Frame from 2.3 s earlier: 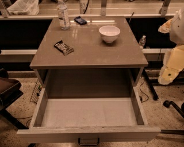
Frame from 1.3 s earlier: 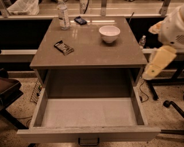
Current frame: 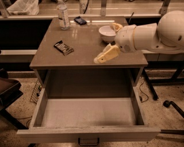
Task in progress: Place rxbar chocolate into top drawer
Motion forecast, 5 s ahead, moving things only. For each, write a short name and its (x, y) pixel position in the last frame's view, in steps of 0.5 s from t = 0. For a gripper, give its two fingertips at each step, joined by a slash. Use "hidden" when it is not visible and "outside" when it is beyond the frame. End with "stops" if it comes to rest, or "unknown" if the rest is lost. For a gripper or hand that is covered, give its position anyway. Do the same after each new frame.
robot gripper: (95, 61)/(111, 25) (81, 54)/(101, 23) (68, 47)/(91, 22) (57, 43)/(83, 22) (51, 47)/(78, 25) (48, 49)/(73, 28) (49, 52)/(74, 31) (50, 55)/(73, 35) (50, 58)/(73, 39) (50, 58)/(69, 41) (49, 57)/(65, 43)

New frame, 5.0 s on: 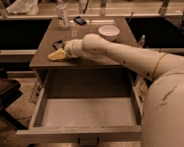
black rxbar chocolate bar: (62, 48) (60, 49) (58, 50) (57, 47) (63, 41) (74, 46) (84, 63) (91, 80) (93, 85) (91, 93) (89, 105)
robot gripper: (49, 57)/(65, 43) (51, 55)/(62, 44) (52, 53)/(60, 45) (53, 48)/(59, 42) (60, 44)/(66, 36) (72, 49)/(78, 40) (83, 67)/(87, 57) (90, 84)/(92, 73) (93, 89)/(94, 79) (91, 97)/(93, 87) (89, 109)/(91, 99)

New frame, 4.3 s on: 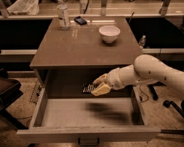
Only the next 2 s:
black rxbar chocolate bar: (92, 89) (90, 101) (89, 105) stops
robot gripper: (92, 93)/(94, 83) (90, 105)/(92, 95) (89, 109)/(91, 98) (89, 108)/(91, 97) (89, 108)/(91, 96)

